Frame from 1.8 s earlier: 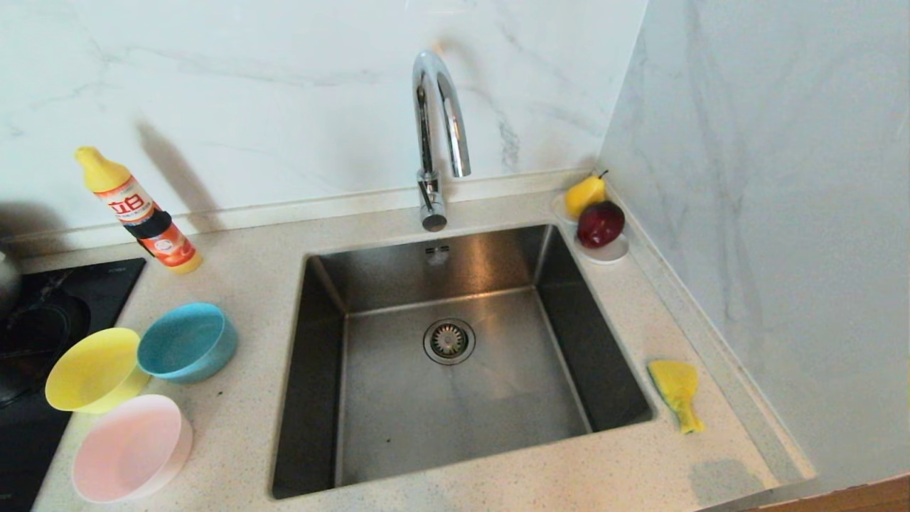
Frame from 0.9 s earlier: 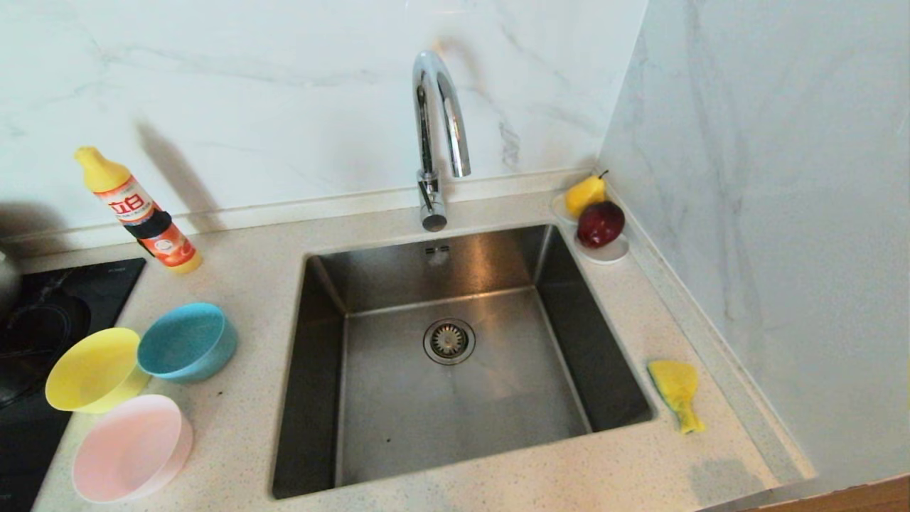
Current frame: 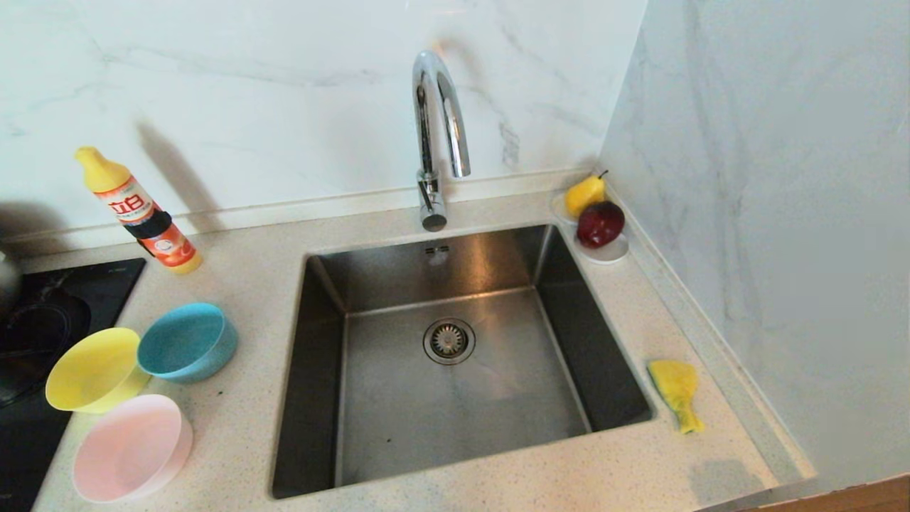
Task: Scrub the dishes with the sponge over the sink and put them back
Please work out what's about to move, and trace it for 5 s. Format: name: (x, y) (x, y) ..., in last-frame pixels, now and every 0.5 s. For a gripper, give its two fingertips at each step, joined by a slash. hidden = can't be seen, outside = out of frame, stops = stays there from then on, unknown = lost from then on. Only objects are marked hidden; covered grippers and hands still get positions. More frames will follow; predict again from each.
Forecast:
robot's left gripper: outside outside (87, 197)/(89, 197) (148, 241)/(158, 238) (135, 265)/(184, 249) (113, 271)/(175, 246) (124, 262)/(186, 236) (135, 254)/(195, 229) (135, 238)/(194, 214) (139, 243)/(197, 219) (143, 249)/(193, 228)

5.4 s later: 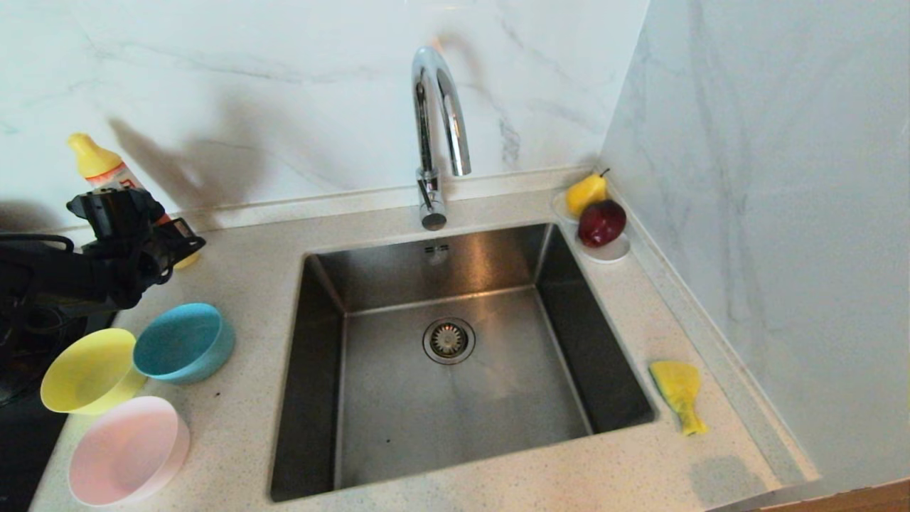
yellow dish soap bottle: (138, 202) (112, 174) (50, 109) (46, 56) (90, 20) (150, 12) (278, 14) (425, 19) (580, 60) (683, 129) (697, 210)
robot's left gripper: (152, 243)/(180, 231) (140, 224)/(169, 212) (67, 157)/(104, 142) (54, 88)/(107, 82) (78, 16)/(141, 25) outside/(209, 3) outside/(317, 31) outside/(453, 12) (508, 52)/(557, 106) (563, 160)/(597, 208) (571, 232)/(595, 277)

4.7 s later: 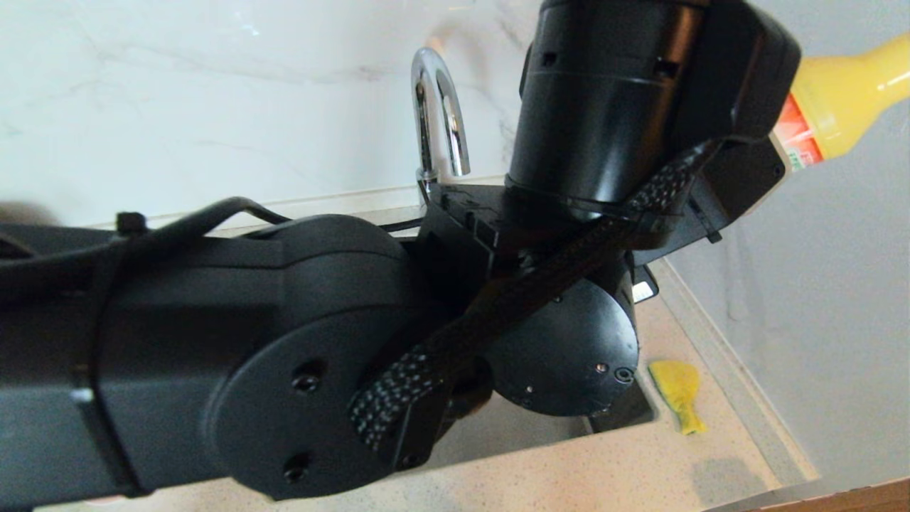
yellow dish soap bottle: (711, 154) (690, 239) (665, 305) (637, 344) (626, 368) (620, 379) (613, 382) (606, 384) (599, 380) (596, 369) (596, 363)
yellow and green sponge: (677, 391) (677, 391) (677, 391) hidden hidden hidden hidden (677, 391) (673, 384) (669, 373) (668, 366)
robot's left gripper: (574, 184)/(604, 231) (566, 247)/(588, 290) (553, 288)/(571, 328) (546, 320)/(558, 357) (548, 347)/(557, 381) (541, 361)/(546, 394) (539, 362)/(541, 394) (543, 358)/(542, 390) (537, 358)/(536, 389) (535, 338)/(536, 368) (532, 342)/(533, 372)

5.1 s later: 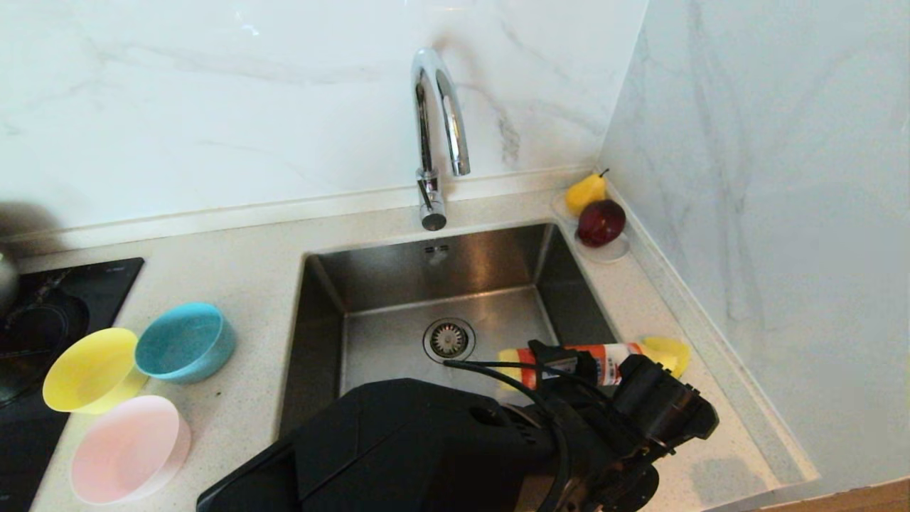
yellow dish soap bottle: (596, 364) (599, 352) (599, 357) (581, 338) (563, 320) (563, 314) (571, 281) (581, 241) (583, 182) (583, 118) hidden
robot's left gripper: (533, 343)/(533, 373) (538, 332)/(541, 362) (538, 340)/(541, 369) (541, 337)/(552, 364) (541, 321)/(559, 347) (543, 318)/(563, 343) (545, 297)/(569, 321) (546, 258)/(577, 283) (542, 202)/(582, 225) (538, 145)/(588, 165) (520, 75)/(582, 91)

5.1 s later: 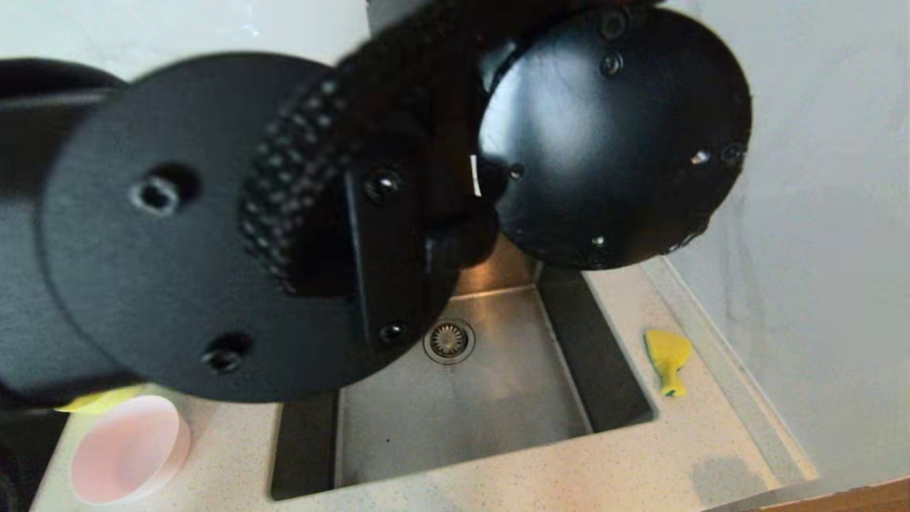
yellow dish soap bottle: hidden hidden (273, 4) (186, 4) (95, 12) (79, 19) (89, 26) (99, 34) (110, 56) (129, 82) (144, 106)
robot's left gripper: (514, 64)/(578, 80) outside outside outside outside (17, 41)/(81, 33) (52, 76)/(107, 63) (83, 90)/(131, 78) (104, 113)/(146, 103) (133, 142)/(171, 133) (151, 163)/(187, 155)

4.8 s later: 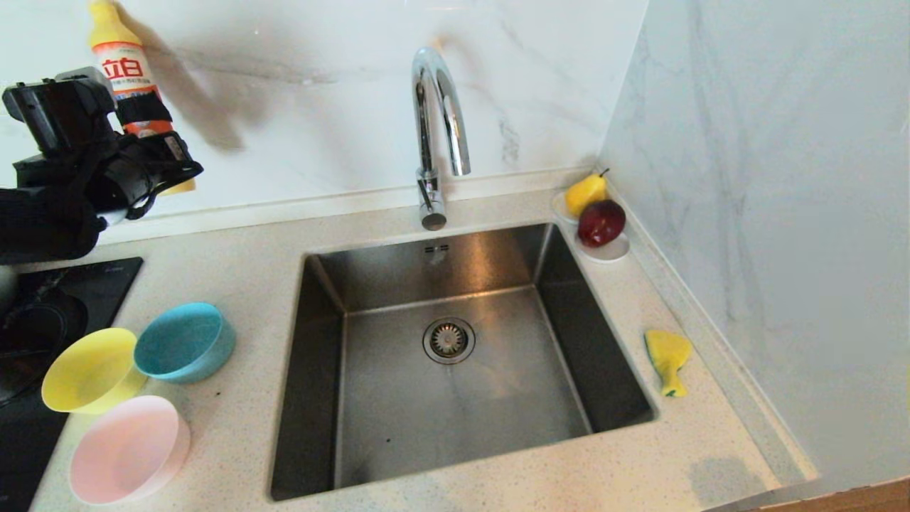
yellow dish soap bottle: (139, 101) (152, 115) (163, 127) (163, 132) (145, 132) (138, 152) (143, 165) (154, 180) (166, 194) stops
robot's left gripper: (142, 154)/(179, 146) (162, 170)/(196, 163) (165, 174)/(198, 168) (168, 177)/(200, 171) (142, 176)/(176, 169) (130, 197)/(165, 188) (138, 207)/(171, 195) (153, 220)/(183, 208) (164, 236)/(192, 223) stops

